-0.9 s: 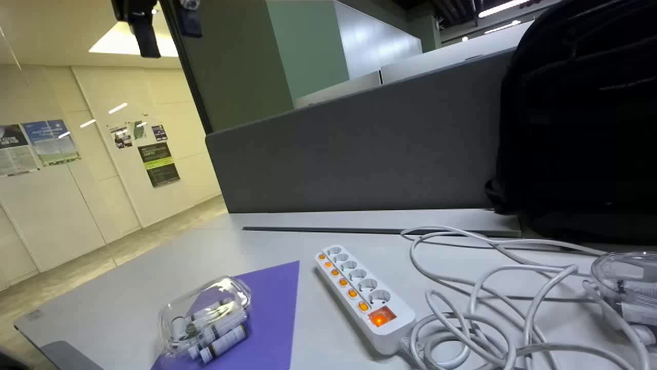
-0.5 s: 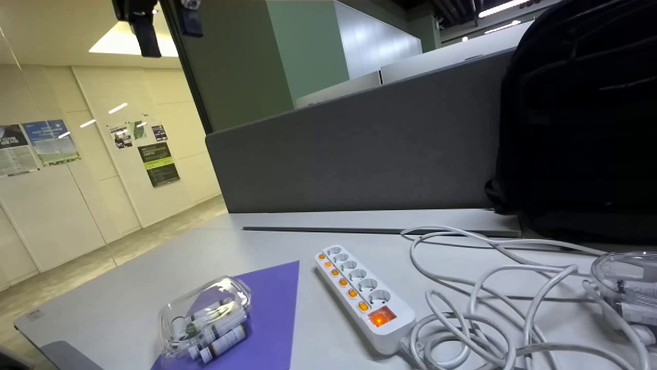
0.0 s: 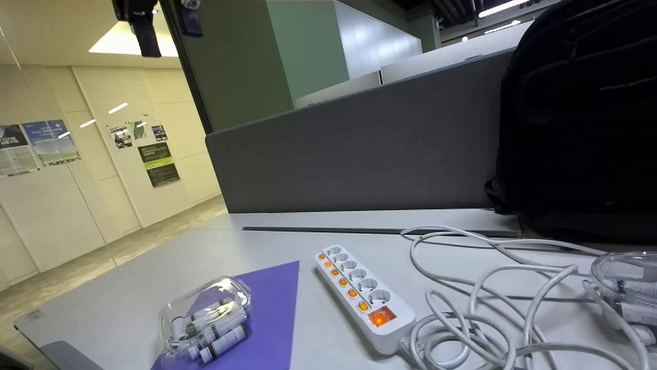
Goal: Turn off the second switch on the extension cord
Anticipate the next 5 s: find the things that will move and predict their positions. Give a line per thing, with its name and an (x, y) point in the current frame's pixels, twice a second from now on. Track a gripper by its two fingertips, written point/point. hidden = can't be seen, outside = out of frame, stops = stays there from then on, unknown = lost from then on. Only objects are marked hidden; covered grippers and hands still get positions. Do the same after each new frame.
black robot gripper: (152, 57)/(193, 37) (152, 57)/(193, 37) (183, 89)/(223, 76) (207, 148)/(245, 145) (220, 175)/(256, 174) (249, 185)/(281, 184) (275, 213)/(298, 213) (296, 234)/(306, 234) (309, 246)/(313, 245) (316, 254)/(320, 253) (323, 261)/(328, 260)

